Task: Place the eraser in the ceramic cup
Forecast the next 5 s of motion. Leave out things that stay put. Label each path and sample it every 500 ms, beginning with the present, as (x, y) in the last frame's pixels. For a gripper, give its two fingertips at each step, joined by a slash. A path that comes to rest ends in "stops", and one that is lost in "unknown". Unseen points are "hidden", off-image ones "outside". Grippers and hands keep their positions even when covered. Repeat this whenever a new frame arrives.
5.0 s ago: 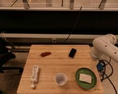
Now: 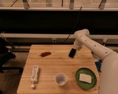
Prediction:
black eraser: (73, 53) (73, 53) (73, 53) (73, 53) (73, 53) (73, 53) (72, 53) (72, 53) (72, 52) (72, 51) (72, 49)
robot's right gripper: (77, 56)/(72, 47) (76, 57)/(70, 49) (75, 58)/(70, 50) (76, 55)/(68, 48) (76, 54)/(67, 48) (77, 54)/(68, 50) (76, 55)/(68, 51) (73, 53)/(71, 52) (73, 51)/(72, 51) (72, 49)/(72, 49) (72, 48)/(71, 48)

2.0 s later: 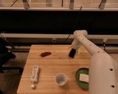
black eraser: (73, 53) (73, 53) (72, 53) (72, 53) (72, 52) (72, 51) (72, 49) (72, 52) (71, 55) (70, 57) (69, 60)
robot's right gripper: (76, 54)/(67, 48) (77, 54)/(68, 50) (76, 55)/(68, 51) (73, 53)/(71, 52) (73, 51)/(72, 51) (72, 49)/(72, 49) (72, 48)/(71, 48) (72, 50)/(71, 49) (72, 51)/(71, 51) (71, 52)/(70, 52) (71, 55)/(70, 55)

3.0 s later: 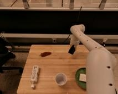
black eraser: (72, 49) (72, 52) (71, 55) (70, 57) (69, 60) (69, 62) (68, 65) (67, 67) (66, 70) (66, 70) (66, 67)
robot's right gripper: (72, 48)/(71, 48) (72, 50)/(71, 49) (72, 51)/(71, 51) (71, 52)/(70, 52) (71, 55)/(70, 55) (70, 57)/(69, 57) (69, 59)/(68, 59) (67, 63)/(66, 63) (65, 66)/(64, 66) (64, 65)/(64, 66) (64, 63)/(63, 64)

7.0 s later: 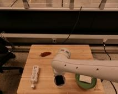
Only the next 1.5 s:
robot's right gripper: (59, 74)/(54, 75) (64, 73)/(50, 76) (65, 73)/(50, 75) (66, 73)/(51, 75)

